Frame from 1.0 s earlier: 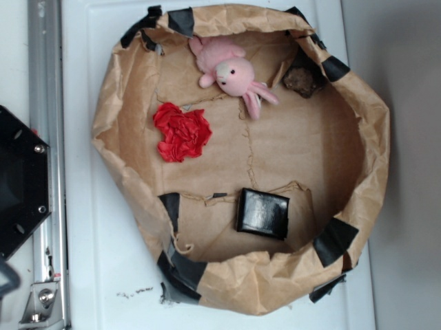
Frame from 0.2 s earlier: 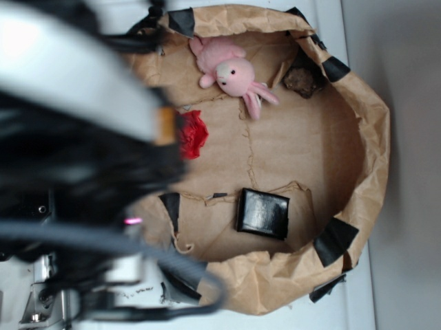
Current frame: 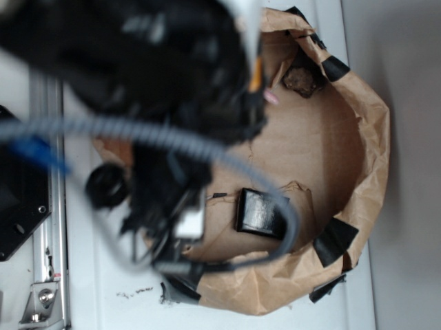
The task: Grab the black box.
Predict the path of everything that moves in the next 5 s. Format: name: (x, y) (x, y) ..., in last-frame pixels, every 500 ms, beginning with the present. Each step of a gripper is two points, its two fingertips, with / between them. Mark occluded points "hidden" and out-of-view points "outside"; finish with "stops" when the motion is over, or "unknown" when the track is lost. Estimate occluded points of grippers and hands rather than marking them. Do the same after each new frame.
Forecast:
robot's right gripper: (192, 117)/(187, 218) (211, 105)/(205, 201) (274, 111)/(282, 189) (282, 125)/(287, 190) (278, 152)/(279, 215) (275, 172)/(270, 233) (274, 190)/(265, 249) (252, 199)/(234, 254) (253, 198)/(242, 240) (262, 150)/(259, 193) (241, 113)/(247, 162)

